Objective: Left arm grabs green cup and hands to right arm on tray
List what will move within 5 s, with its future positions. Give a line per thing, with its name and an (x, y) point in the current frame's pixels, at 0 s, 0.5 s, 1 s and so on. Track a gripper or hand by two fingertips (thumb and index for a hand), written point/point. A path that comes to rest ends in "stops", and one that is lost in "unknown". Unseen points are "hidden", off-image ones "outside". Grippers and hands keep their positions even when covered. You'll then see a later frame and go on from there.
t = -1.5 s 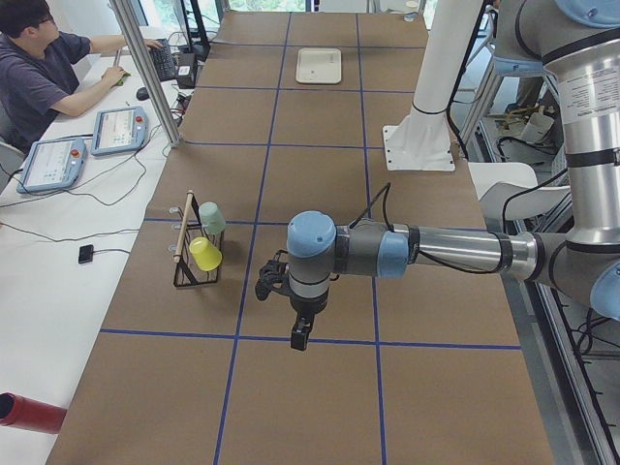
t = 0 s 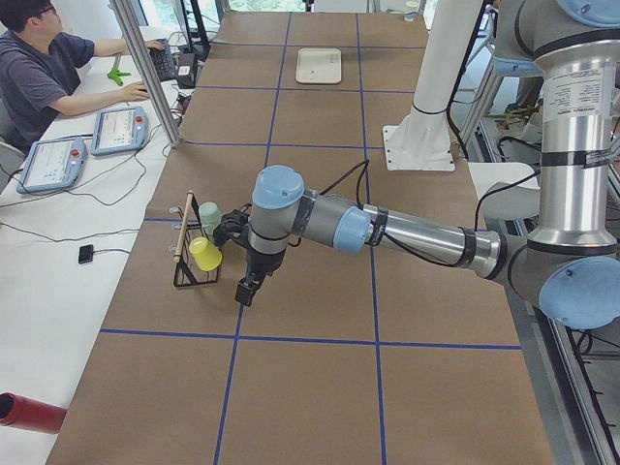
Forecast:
pale green cup: (212, 218) (212, 218) (212, 218) (212, 218) (212, 218) (212, 218) (212, 218) (212, 218) (212, 210) (211, 194) (219, 175)
robot's left gripper: (248, 304)/(269, 277) (227, 279)/(250, 254) (215, 233)/(234, 209) (215, 211)/(228, 189) (214, 208)/(226, 187) (209, 219)/(221, 199) (203, 224)/(215, 205) (204, 223)/(213, 210) (202, 218)/(211, 205) (200, 202)/(209, 188) (210, 179)/(218, 165)

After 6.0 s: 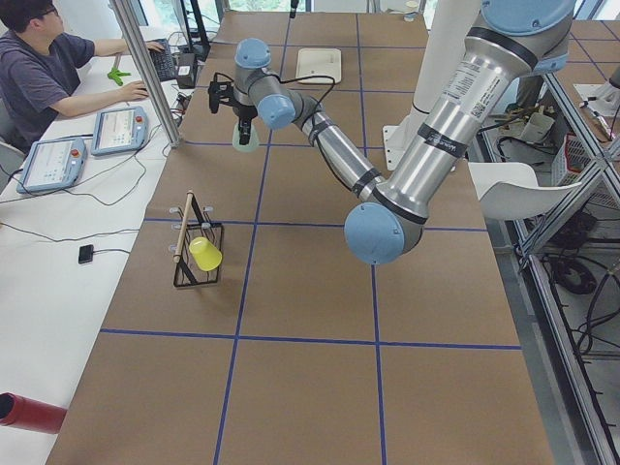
hand on the left: (141, 84)/(150, 88) (141, 84)/(150, 88) (141, 84)/(150, 88) (141, 84)/(150, 88) (141, 84)/(150, 88) (141, 84)/(150, 88) (141, 84)/(150, 88) (139, 83)/(148, 87) (132, 79)/(141, 82) (124, 75)/(134, 78) (118, 72)/(129, 75)
hand on the right: (153, 48)/(164, 47) (153, 48)/(164, 47) (153, 48)/(164, 47) (153, 48)/(164, 47) (153, 48)/(164, 47) (153, 48)/(164, 47) (153, 48)/(164, 47) (149, 47)/(159, 46) (135, 41)/(140, 38) (121, 36)/(122, 31) (105, 33)/(103, 26)
robot's left gripper: (243, 143)/(243, 126) (267, 117)/(264, 99) (288, 93)/(283, 74) (307, 77)/(302, 57) (323, 61)/(318, 41) (329, 56)/(324, 36) (333, 49)/(328, 28) (338, 44)/(331, 24) (344, 44)/(338, 24) (345, 45)/(338, 26) (340, 47)/(334, 28)
robot's right gripper: (295, 22)/(296, 22) (288, 24)/(292, 29) (290, 22)/(293, 33) (305, 15)/(304, 32) (320, 10)/(319, 32) (330, 2)/(329, 28) (339, 4)/(339, 32) stops

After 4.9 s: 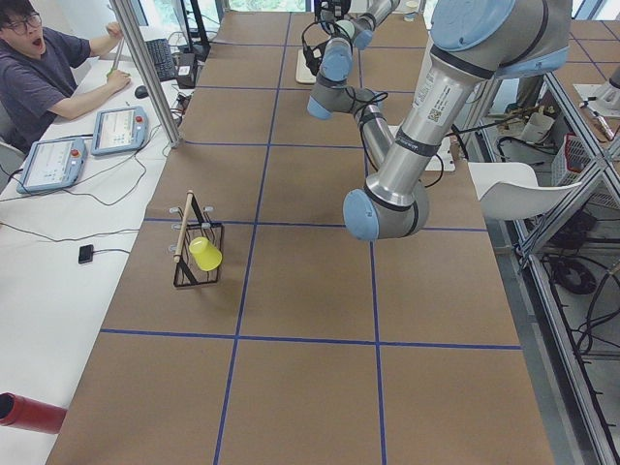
pale green cup: hidden hidden hidden hidden hidden hidden hidden (303, 37) (298, 36) (289, 34) (298, 36)
hand on the right: (110, 32)/(108, 26) (93, 35)/(90, 27) (75, 37)/(72, 28) (64, 39)/(60, 29) stops
robot's left gripper: (341, 47)/(335, 28) (339, 47)/(332, 29) (340, 46)/(334, 28) (342, 46)/(335, 28) (342, 46)/(335, 28) (338, 50)/(330, 23) (332, 52)/(325, 24) (320, 68)/(312, 41) (299, 94)/(292, 67) (292, 117)/(289, 91) (288, 156)/(290, 132)
robot's right gripper: (338, 6)/(338, 34) (338, 7)/(338, 35) (335, 8)/(336, 36) (334, 11)/(335, 36) (334, 19)/(334, 32) (333, 24)/(333, 27) (328, 27)/(328, 28) (313, 34)/(313, 35) (295, 28)/(295, 28) (290, 32)/(291, 32) (301, 37)/(301, 37)

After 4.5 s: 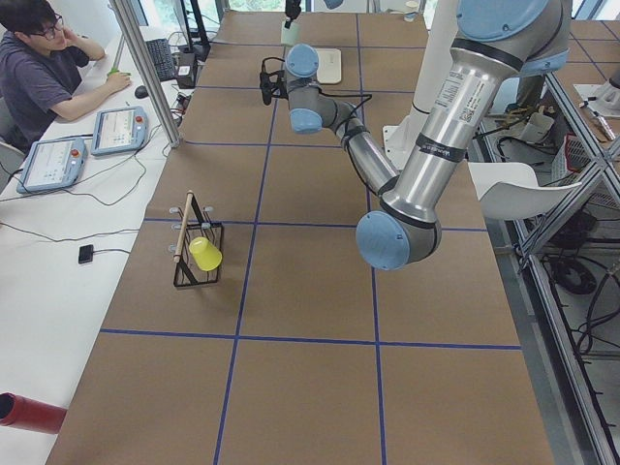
pale green cup: (289, 34) (298, 36) (308, 37) (318, 37) (321, 45) (319, 56) stops
robot's left gripper: (292, 117)/(289, 90) (288, 154)/(290, 131) (281, 228)/(292, 205) (284, 297)/(299, 270) (285, 314)/(301, 285) (284, 313)/(300, 284) (283, 314)/(300, 285) (288, 342)/(300, 308) (309, 341)/(316, 305) (307, 328)/(313, 292) (306, 335)/(313, 299)
robot's right gripper: (290, 31)/(291, 32) (301, 37)/(301, 37) (310, 38)/(310, 37) (321, 40)/(321, 39) (324, 55)/(324, 54) (319, 63)/(318, 58) (316, 46)/(315, 37) (316, 19)/(313, 10) (326, 5)/outside (331, 5)/outside (332, 6)/outside

